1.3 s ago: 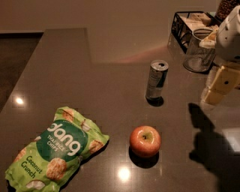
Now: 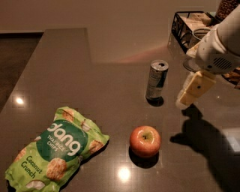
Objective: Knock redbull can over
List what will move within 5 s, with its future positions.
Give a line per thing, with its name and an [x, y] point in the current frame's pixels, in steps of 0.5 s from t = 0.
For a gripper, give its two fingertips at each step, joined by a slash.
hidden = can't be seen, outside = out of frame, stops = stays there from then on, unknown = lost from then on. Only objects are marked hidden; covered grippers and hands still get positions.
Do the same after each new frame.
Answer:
slim Red Bull can: [156, 80] [156, 80] [156, 80] [156, 80] [155, 80] [151, 78] [144, 73] [135, 75] [125, 74] [117, 73] [113, 75]
robot gripper: [180, 107]/[187, 54] [166, 105]/[178, 57] [157, 102]/[173, 60] [154, 96]/[166, 62] [151, 89]/[160, 66] [147, 82]/[154, 68] [140, 76]/[146, 64] [130, 79]/[135, 67] [120, 78]/[124, 67] [113, 78]/[116, 67] [111, 83]/[112, 70]

